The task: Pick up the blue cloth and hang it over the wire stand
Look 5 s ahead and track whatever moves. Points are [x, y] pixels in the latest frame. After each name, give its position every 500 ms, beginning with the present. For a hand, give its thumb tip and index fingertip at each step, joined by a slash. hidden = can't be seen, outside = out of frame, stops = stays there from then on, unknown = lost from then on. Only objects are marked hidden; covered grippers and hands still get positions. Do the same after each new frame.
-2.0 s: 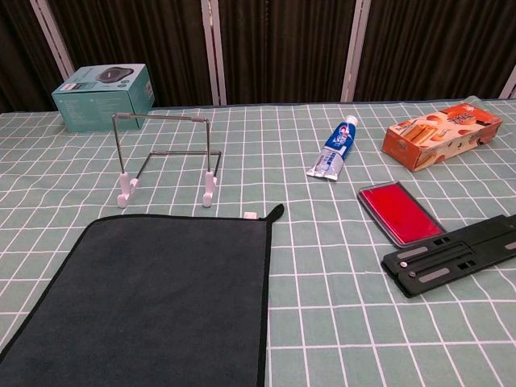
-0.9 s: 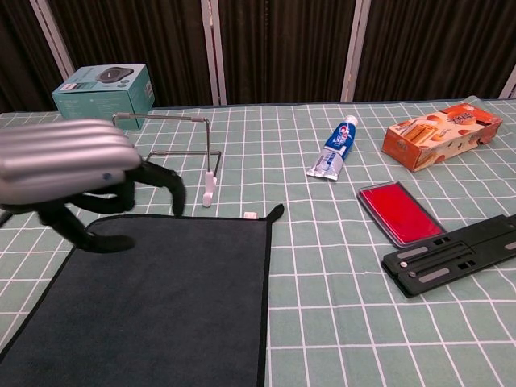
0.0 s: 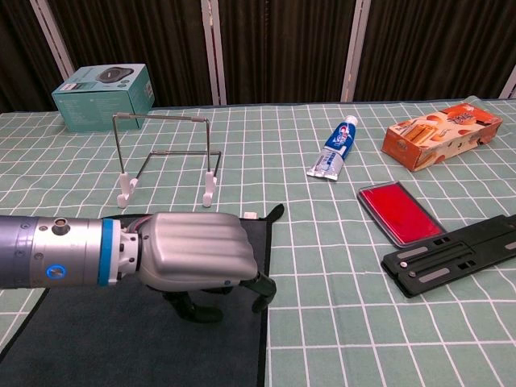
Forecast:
blue and grey cloth: [149, 302] [149, 302] [149, 302] [148, 302] [146, 302] [139, 302] [117, 301] [100, 301] [90, 301] [86, 300] [86, 299]
five-fingered robot hand: [221, 315]/[255, 310] [243, 316]/[276, 312] [240, 305]/[268, 301] [241, 306]/[253, 303] [234, 303]/[244, 299] [216, 295]/[227, 290] [144, 287]/[157, 283] [77, 290]/[92, 285] [44, 296]/[59, 290] [25, 299]/[41, 294] [31, 292]/[46, 288]

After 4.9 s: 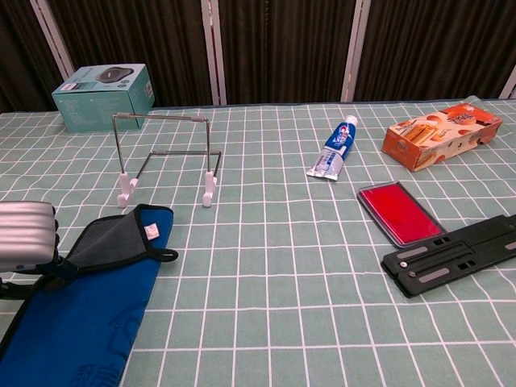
five-fingered robot hand: [31, 292]/[46, 288] [31, 293]/[45, 289] [17, 285]/[91, 247] [59, 252]/[125, 222] [120, 250]/[156, 236] [142, 256]/[159, 249] [129, 242]/[138, 237] [86, 212]/[128, 180] [107, 207]/[147, 179] [132, 218]/[162, 197] [141, 225]/[164, 207]

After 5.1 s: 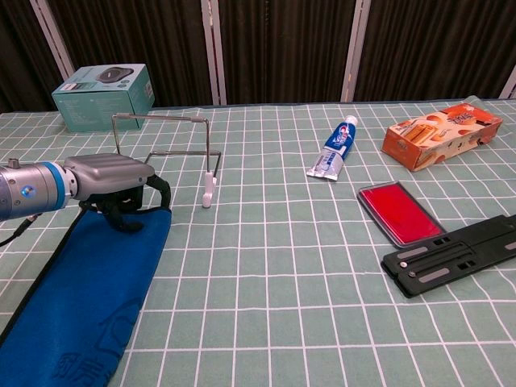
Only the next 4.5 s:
blue and grey cloth: [85, 295] [86, 295] [86, 294] [93, 275] [119, 161] [107, 95] [142, 82] [153, 98] [157, 126] [159, 151]
five-fingered robot hand: [142, 227]/[164, 209] [141, 227]/[160, 209] [141, 223]/[154, 208] [120, 178]/[132, 163] [77, 62]/[87, 39] [73, 2]/[87, 0] [133, 0]/[149, 0] [155, 13]/[168, 6] [162, 59]/[180, 33] [164, 110]/[202, 48]

